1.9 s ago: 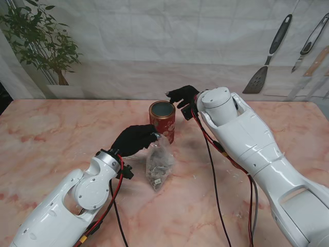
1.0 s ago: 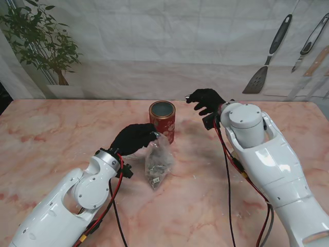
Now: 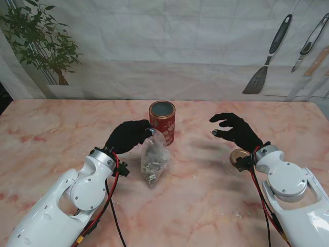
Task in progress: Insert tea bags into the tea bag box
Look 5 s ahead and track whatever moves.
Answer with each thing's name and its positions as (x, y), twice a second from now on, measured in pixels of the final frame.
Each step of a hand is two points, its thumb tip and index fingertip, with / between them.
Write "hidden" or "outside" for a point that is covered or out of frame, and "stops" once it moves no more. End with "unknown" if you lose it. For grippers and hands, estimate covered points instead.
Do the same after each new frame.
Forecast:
clear plastic pouch of tea bags: (155, 158) (151, 157) (139, 155) (128, 154) (114, 153) (93, 155) (90, 158) (84, 163) (84, 163) (86, 164) (90, 164)
left: (153, 131)/(151, 126) (149, 130)/(147, 126) (137, 127)/(134, 123) (125, 124)/(122, 121) (109, 122)/(105, 119) (87, 124)/(82, 121) (79, 130)/(74, 127) (76, 136)/(70, 132) (78, 142)/(71, 133) (83, 144)/(75, 131) (92, 144)/(85, 125)
right: (212, 132)/(210, 121) (216, 149)/(215, 132) (215, 153)/(214, 136) (215, 157)/(214, 140) (214, 161)/(213, 144) (214, 161)/(213, 144) (213, 161)/(212, 145) (212, 162)/(211, 145) stops

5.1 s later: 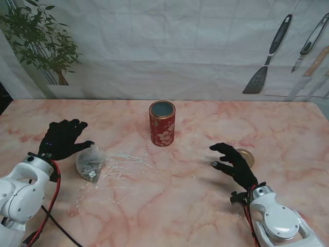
left: (94, 144)/(87, 124) (95, 145)/(88, 122) (109, 149)/(105, 123) (122, 154)/(118, 129) (126, 160)/(122, 136) (128, 163)/(124, 139) (130, 164)/(126, 140) stops
right: (211, 164)/(210, 148) (211, 164)/(210, 148) (211, 164)/(210, 149) (210, 165)/(209, 149) (211, 166)/(209, 149) (217, 164)/(216, 143) (221, 158)/(220, 132) (224, 157)/(223, 131) (227, 160)/(226, 135) (231, 171)/(229, 146) (234, 177)/(231, 151)

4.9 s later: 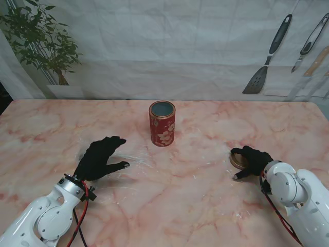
round gold lid: (242, 159) (242, 157) (242, 156) (242, 156) (241, 156) (241, 154) (241, 152) (241, 151) (240, 150) (238, 149) (237, 149)
right: (234, 178)/(231, 151) (234, 175)/(233, 149) (233, 173)/(233, 146) (233, 170)/(233, 145) (238, 170)/(230, 145) (240, 166)/(228, 144) (241, 163)/(228, 144) (242, 162)/(228, 144) (241, 161)/(227, 143) stops

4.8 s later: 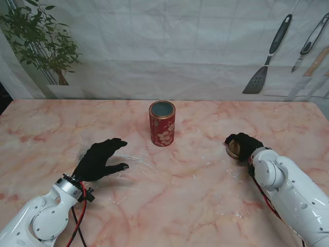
round gold lid: (237, 149) (237, 149) (237, 149) (237, 148) (236, 147) (234, 146) (233, 146) (232, 146) (230, 145) (228, 142) (227, 141)
right: (239, 161)/(225, 143) (239, 161)/(225, 142) (239, 161)/(226, 142) (238, 161)/(226, 142) (238, 159)/(226, 142) (237, 156)/(225, 141) (237, 156)/(225, 141) (236, 156)/(224, 141) (234, 156)/(223, 139) (230, 157)/(222, 136) (225, 153)/(221, 131)

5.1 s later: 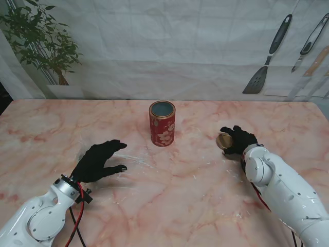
right: (224, 152)/(221, 130) (226, 150)/(215, 131) (229, 151)/(215, 132) (230, 151)/(217, 131) (229, 150)/(217, 130) (225, 148)/(216, 130) (224, 151)/(216, 132) (220, 154)/(212, 134) stops

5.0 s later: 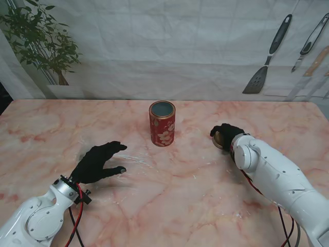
round gold lid: (223, 139) (224, 139) (224, 137) (222, 128) (214, 117) (201, 108) (187, 100) (174, 94) (165, 93) (164, 98) (162, 101)
left: (126, 170)/(127, 147) (126, 170)/(127, 148) (126, 171)/(127, 148) (125, 171)/(127, 148) (125, 170)/(126, 148) (125, 171)/(126, 148) (123, 173)/(124, 150) (122, 175)/(123, 152) stops
right: (224, 150)/(210, 135) (226, 150)/(213, 134) (227, 147)/(214, 131) (225, 138)/(211, 120) (217, 129)/(203, 109) (206, 120)/(191, 100) (192, 112)/(176, 92) (180, 106)/(162, 87) (172, 104)/(153, 85) (173, 109)/(152, 92) (172, 112)/(150, 95)

